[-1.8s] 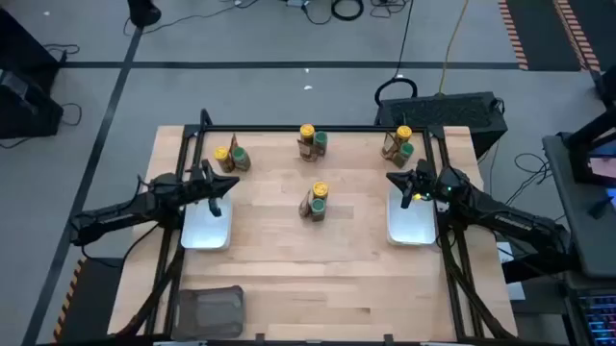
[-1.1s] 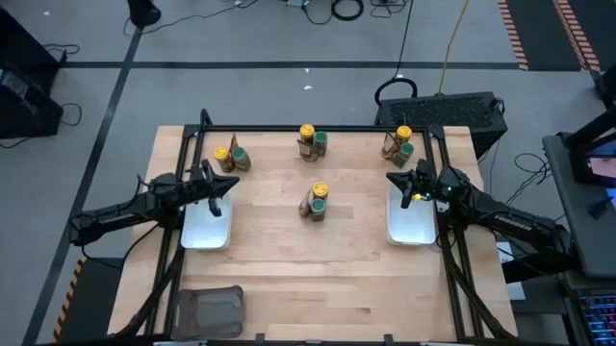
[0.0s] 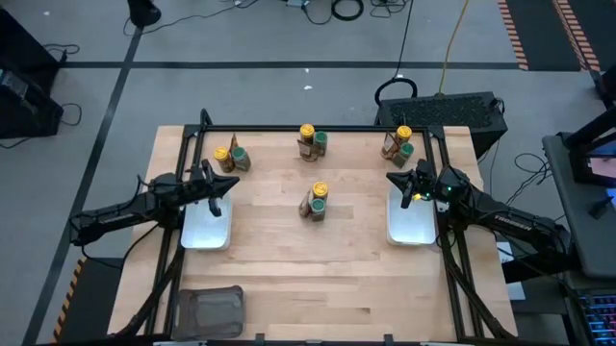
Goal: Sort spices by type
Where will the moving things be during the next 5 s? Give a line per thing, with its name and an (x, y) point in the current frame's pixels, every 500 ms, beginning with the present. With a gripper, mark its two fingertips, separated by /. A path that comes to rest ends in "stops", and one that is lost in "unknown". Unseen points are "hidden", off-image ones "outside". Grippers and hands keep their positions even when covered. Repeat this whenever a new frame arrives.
robot's left gripper: (240, 180)/(240, 180) (240, 180)/(240, 180) (240, 180)/(240, 180) (240, 178)/(240, 179) (235, 173)/(235, 173) (228, 160)/(228, 161) (252, 152)/(252, 153) (247, 138)/(248, 139) (215, 127)/(216, 128) (209, 125)/(217, 135) (212, 135)/(224, 151)
robot's right gripper: (386, 175)/(386, 175) (386, 175)/(386, 175) (388, 170)/(388, 170) (389, 165)/(389, 165) (395, 156)/(395, 156) (390, 150)/(390, 150) (374, 165)/(374, 165) (338, 167)/(338, 164) (309, 166)/(309, 161) (312, 172)/(312, 167) (314, 174)/(314, 169)

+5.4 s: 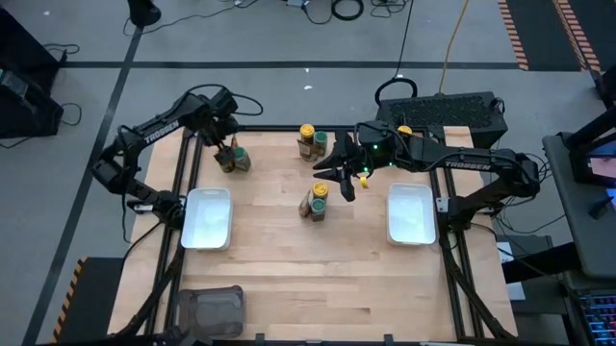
yellow-capped spice bottle: (224, 160) (224, 160) (224, 160) (224, 159) (218, 157) (208, 163) (206, 180) (207, 192) (212, 197) (215, 197) (219, 198)
robot's left gripper: (216, 144)/(226, 159) (218, 151)/(229, 166) (219, 154)/(229, 169) (218, 155)/(226, 167) (216, 153)/(223, 163) (200, 155)/(208, 165) (195, 179)/(202, 189) (200, 190)/(204, 202) (207, 191)/(210, 204) (213, 190)/(215, 204) (213, 191)/(216, 204)

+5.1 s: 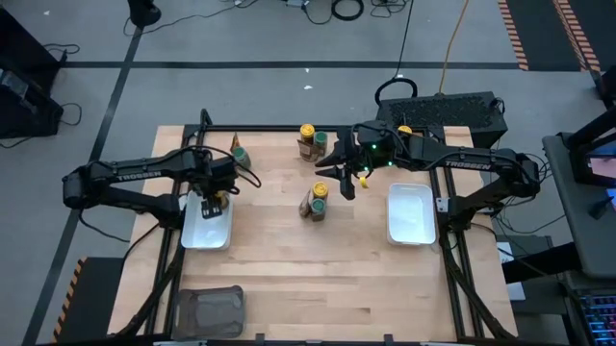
robot's left gripper: (213, 191)/(216, 205) (213, 190)/(217, 208) (213, 185)/(217, 204) (233, 170)/(237, 189) (287, 160)/(290, 179) (325, 168)/(326, 187) (326, 171)/(327, 190) (326, 176)/(326, 195) (323, 183)/(323, 201) stops
robot's right gripper: (316, 171)/(316, 166) (316, 171)/(316, 166) (316, 171)/(316, 166) (316, 171)/(316, 166) (330, 184)/(331, 179) (347, 193)/(348, 189) stops

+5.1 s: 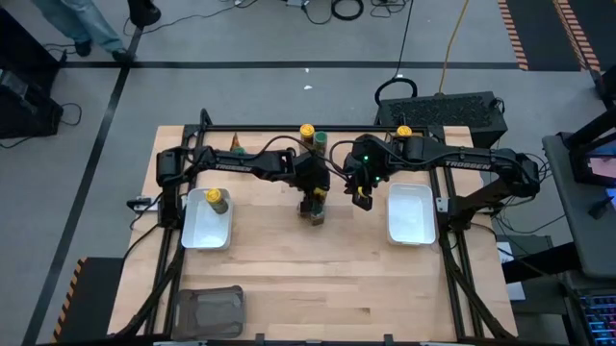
yellow-capped spice bottle: (319, 195) (319, 193) (311, 167) (278, 161) (242, 175) (220, 197) (220, 210) (217, 211) (216, 211) stops
robot's left gripper: (324, 184)/(324, 198) (323, 181)/(324, 195) (316, 152)/(318, 167) (281, 147)/(284, 163) (242, 160)/(247, 174) (223, 185)/(227, 198) (224, 199)/(226, 212) (221, 199)/(222, 214) (222, 200)/(222, 215) (219, 200)/(220, 215) (213, 205)/(215, 219)
robot's right gripper: (344, 192)/(345, 187) (344, 191)/(345, 187) (344, 189)/(344, 184) (337, 185)/(338, 180) (327, 179)/(328, 173) (320, 172)/(320, 167) stops

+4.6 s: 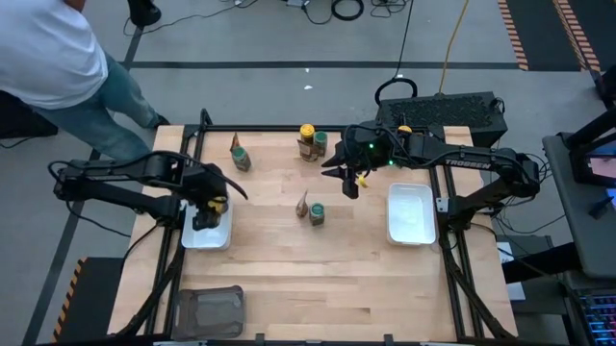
yellow-capped spice bottle: (215, 210) (211, 212) (207, 212) (204, 212) (198, 211) (196, 210) (196, 203) (196, 201) hidden hidden hidden
robot's left gripper: (218, 201)/(220, 216) (213, 205)/(215, 219) (216, 205)/(218, 220) (203, 204)/(211, 216) (193, 197)/(207, 204) (189, 197)/(204, 202) (187, 191)/(203, 194) stops

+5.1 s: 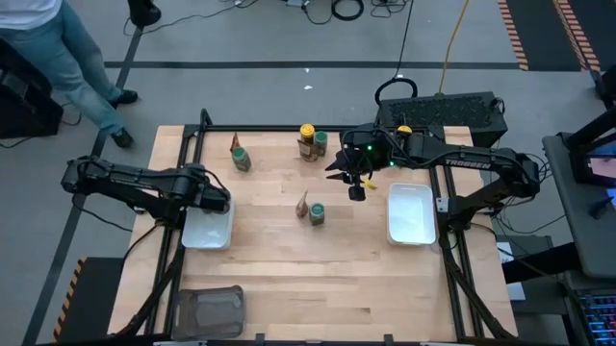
robot's left gripper: (187, 190)/(207, 194) (191, 186)/(212, 190) (218, 169)/(237, 176) (260, 134)/(274, 143) (292, 110)/(302, 123) (305, 118)/(312, 131) (308, 119)/(311, 135) (309, 124)/(312, 140) stops
robot's right gripper: (326, 176)/(326, 171) (326, 176)/(326, 171) (324, 170)/(324, 165) (327, 174)/(328, 169) (330, 186)/(332, 182) stops

